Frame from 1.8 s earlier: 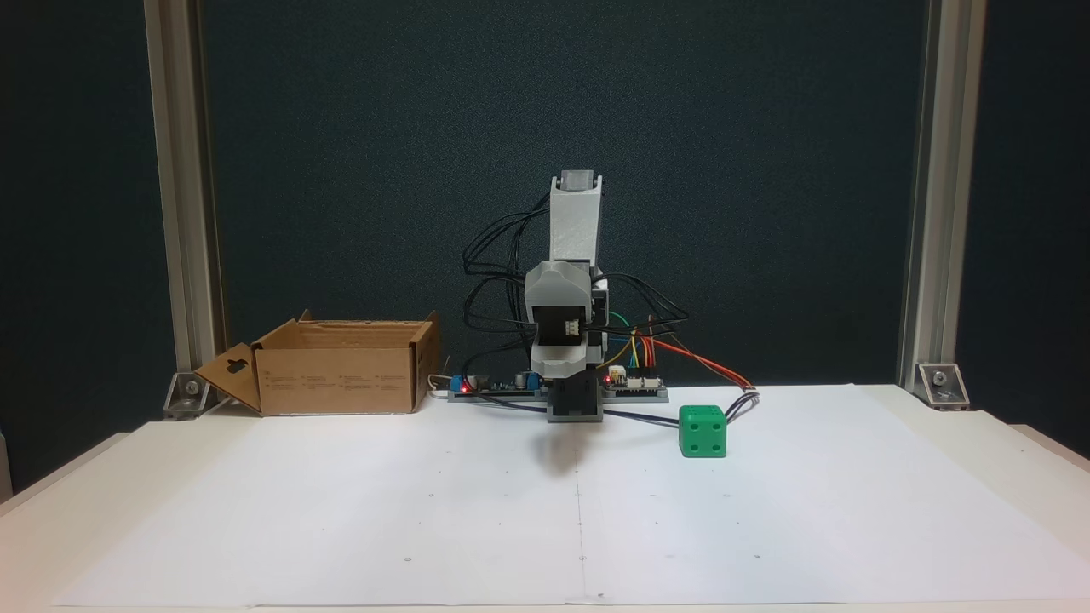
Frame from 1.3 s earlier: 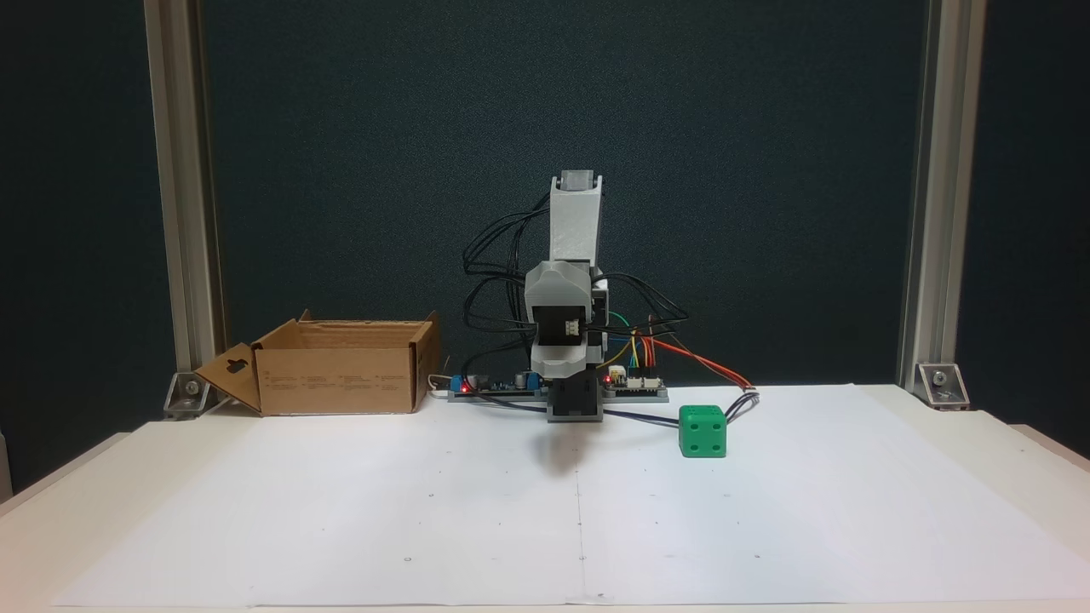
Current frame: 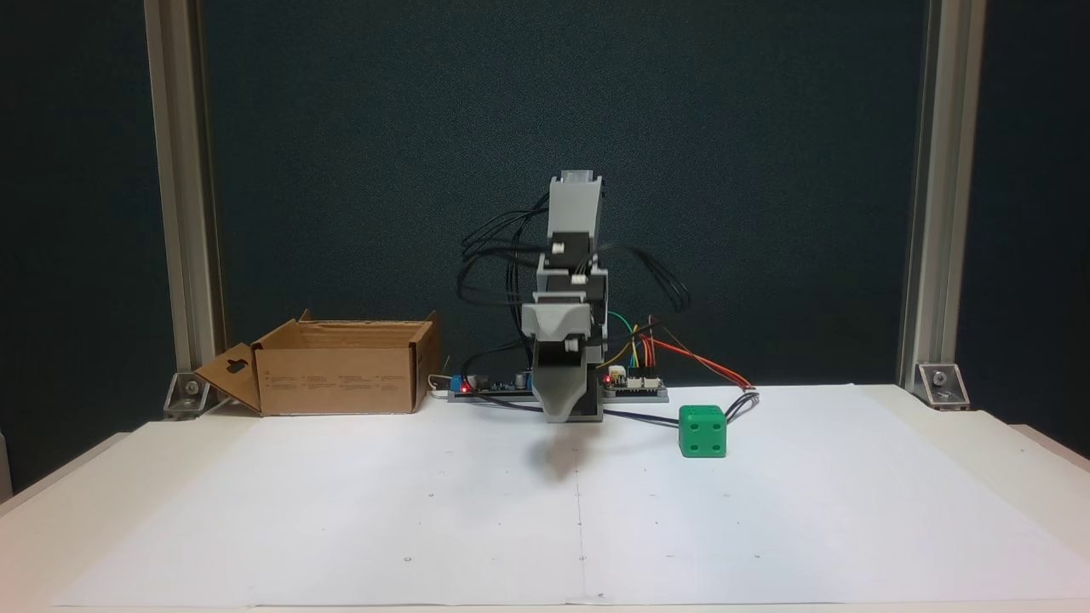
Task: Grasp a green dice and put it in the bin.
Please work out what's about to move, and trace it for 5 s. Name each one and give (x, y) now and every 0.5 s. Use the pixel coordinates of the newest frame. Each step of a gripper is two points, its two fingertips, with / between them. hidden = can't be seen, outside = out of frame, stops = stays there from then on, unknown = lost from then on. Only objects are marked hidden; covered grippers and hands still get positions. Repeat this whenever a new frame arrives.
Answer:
grey robot gripper: (550, 334)/(555, 419) (573, 323)/(574, 382) (595, 313)/(592, 346) (621, 306)/(612, 318) (662, 315)/(642, 322) (678, 322)/(654, 324) (678, 329)/(654, 325) (686, 340)/(664, 333) (693, 351)/(674, 341) (706, 361)/(686, 351) (706, 383)/(689, 374)

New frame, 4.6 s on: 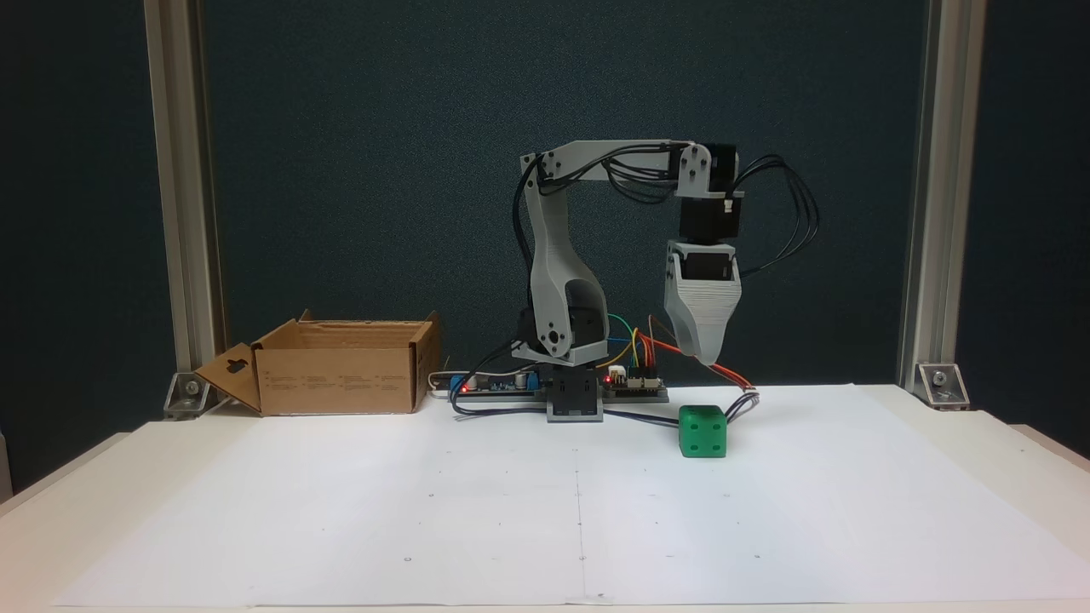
green dice: (702, 431) (702, 431) (702, 431) (702, 431) (702, 431) (702, 431) (702, 431) (702, 431) (701, 430) (693, 407) (696, 334)
grey robot gripper: (708, 363)/(688, 352) (705, 388)/(690, 380) (702, 395)/(690, 385) (701, 400)/(691, 390) (703, 412)/(694, 401) (706, 425)/(697, 413) (707, 434)/(698, 421) (701, 447)/(697, 431) (700, 451)/(697, 433) (692, 429)/(690, 413) (692, 357)/(689, 346)

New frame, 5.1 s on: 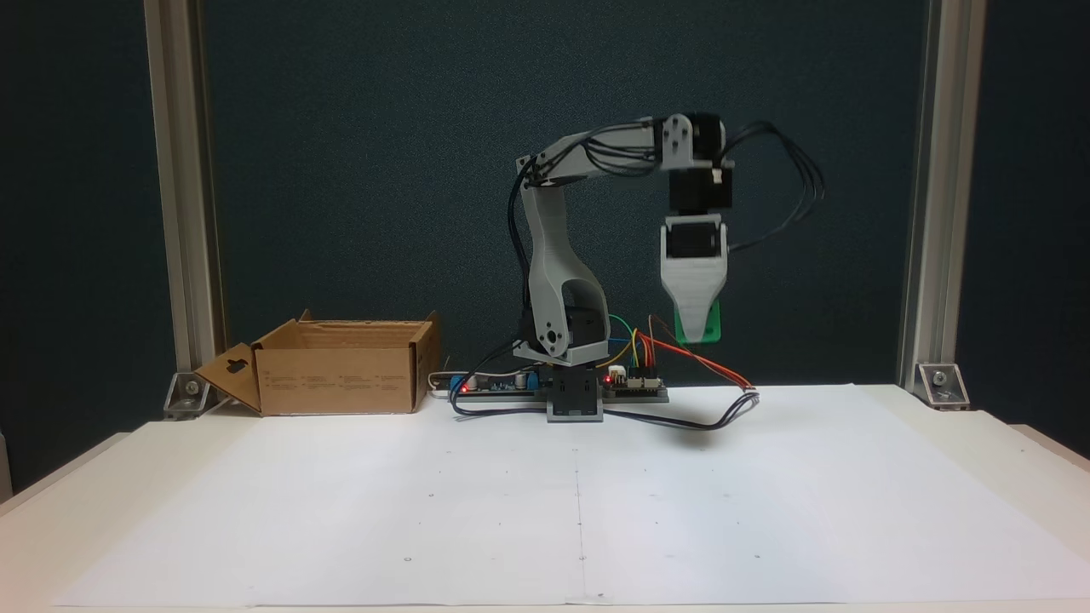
green dice: (697, 317) (590, 305) (473, 296) (354, 289) (339, 318) hidden hidden hidden hidden hidden hidden
grey robot gripper: (693, 341)/(690, 330) (572, 326)/(596, 320) (439, 312)/(490, 310) (324, 296)/(376, 306) (310, 317)/(363, 324) (282, 268)/(348, 297) (344, 212)/(403, 270) (464, 214)/(494, 290) (568, 281)/(568, 362) (577, 325)/(577, 410) (577, 274)/(576, 375)

